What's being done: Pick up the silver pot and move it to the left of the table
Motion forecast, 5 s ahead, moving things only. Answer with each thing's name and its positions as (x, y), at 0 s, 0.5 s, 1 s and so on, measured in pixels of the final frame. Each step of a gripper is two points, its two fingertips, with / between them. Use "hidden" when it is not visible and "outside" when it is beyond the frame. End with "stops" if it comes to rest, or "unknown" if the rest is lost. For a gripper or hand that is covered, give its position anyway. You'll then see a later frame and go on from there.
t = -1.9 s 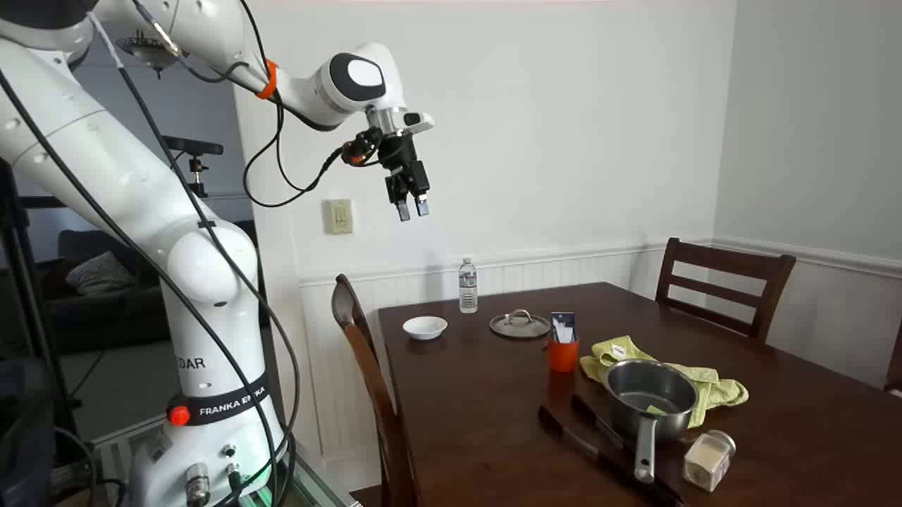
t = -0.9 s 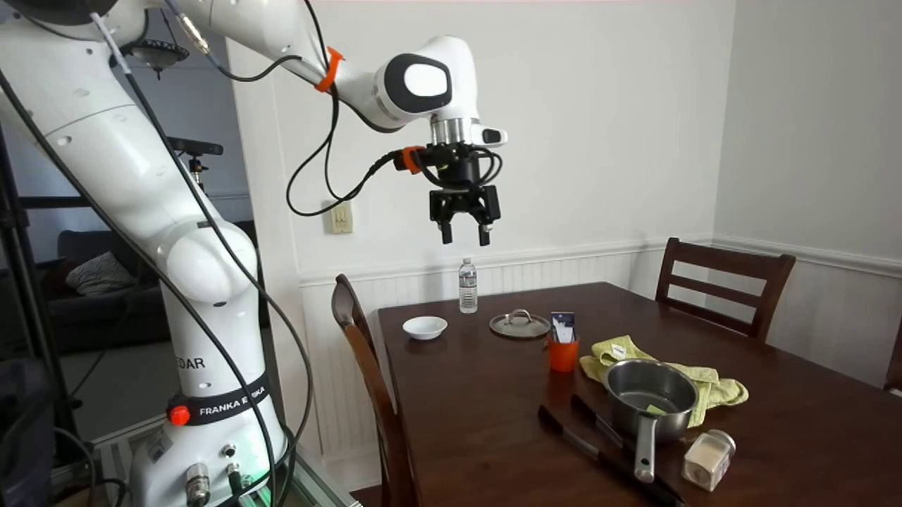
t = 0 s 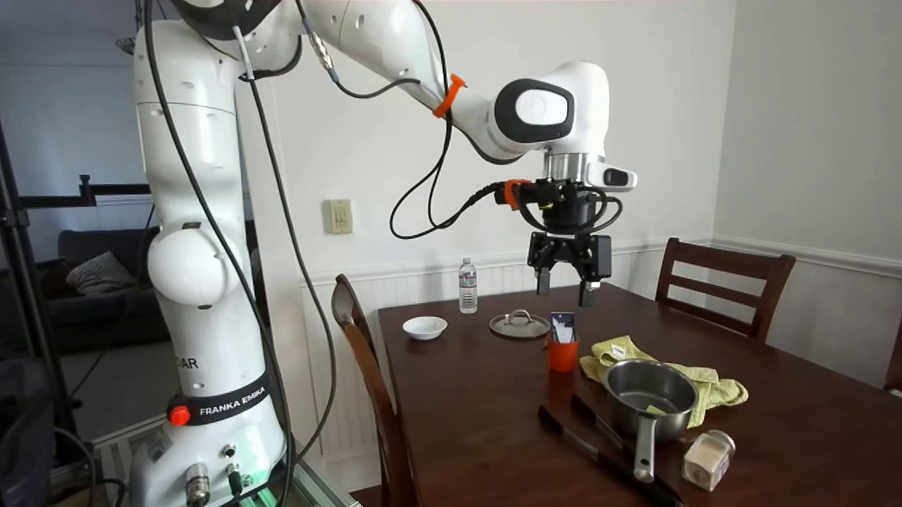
silver pot: (648, 404) (648, 404) (648, 404) (648, 404) (648, 404) (648, 404) (648, 405) (649, 405) (646, 395) (637, 393) (610, 404)
gripper: (586, 305)/(546, 296) (661, 328)/(595, 327) (670, 396)/(605, 381) (676, 399)/(610, 386) (664, 418)/(605, 408) (664, 427)/(605, 420) (661, 443)/(624, 436) (661, 435)/(643, 432) (660, 417)/(643, 416) (636, 380)/(619, 382) (615, 357)/(600, 360)

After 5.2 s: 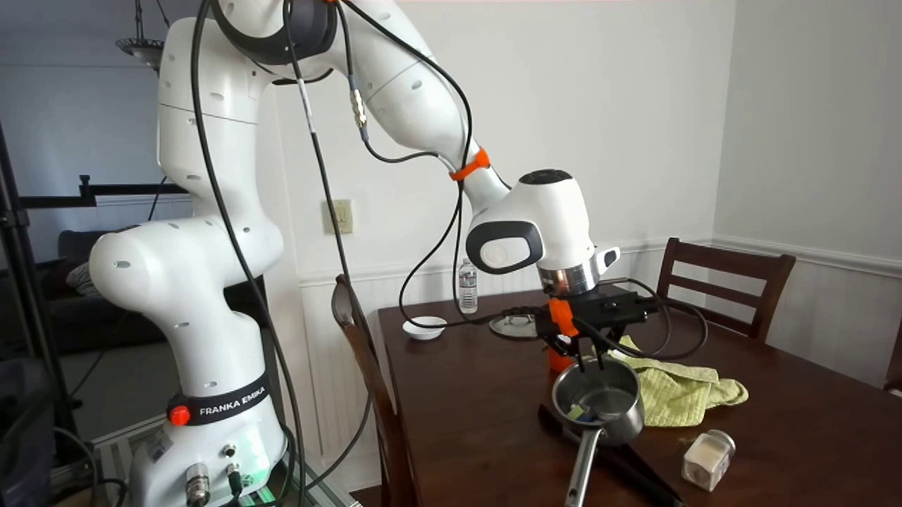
silver pot: (596, 410) (596, 410) (596, 410) (596, 410) (596, 411) (591, 398) (584, 381) (573, 366) (548, 355) (518, 333) (496, 309)
gripper: (602, 366)/(585, 368) (611, 386)/(565, 386) (657, 416)/(596, 402) (660, 419)/(607, 402) (650, 439)/(622, 428) (640, 434)/(634, 432) (639, 408)/(636, 408) (595, 363)/(592, 363) (585, 373)/(582, 373) (545, 340)/(543, 340) (524, 320)/(522, 320)

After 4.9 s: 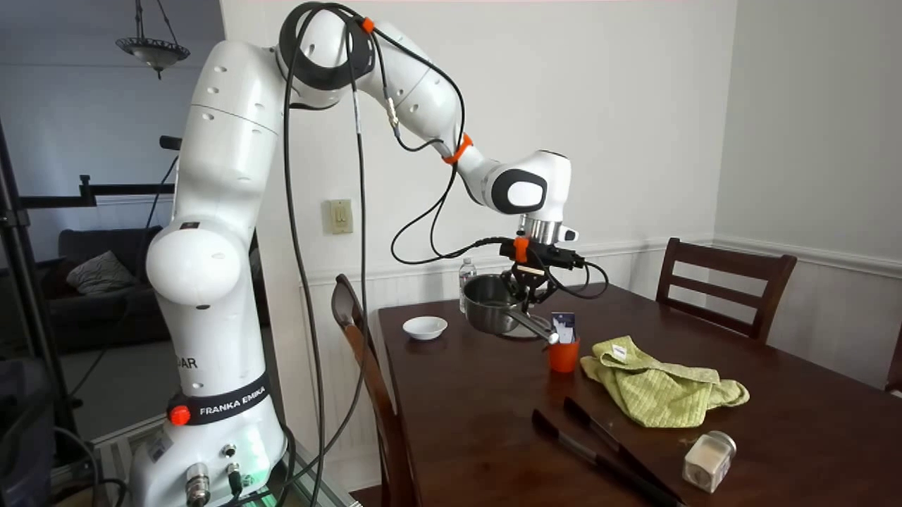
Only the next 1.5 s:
silver pot: (498, 307) (492, 315) (490, 320) (488, 326)
gripper: (524, 317)/(522, 316) (522, 328)/(520, 327) (504, 332)/(502, 331) (508, 336)/(506, 335)

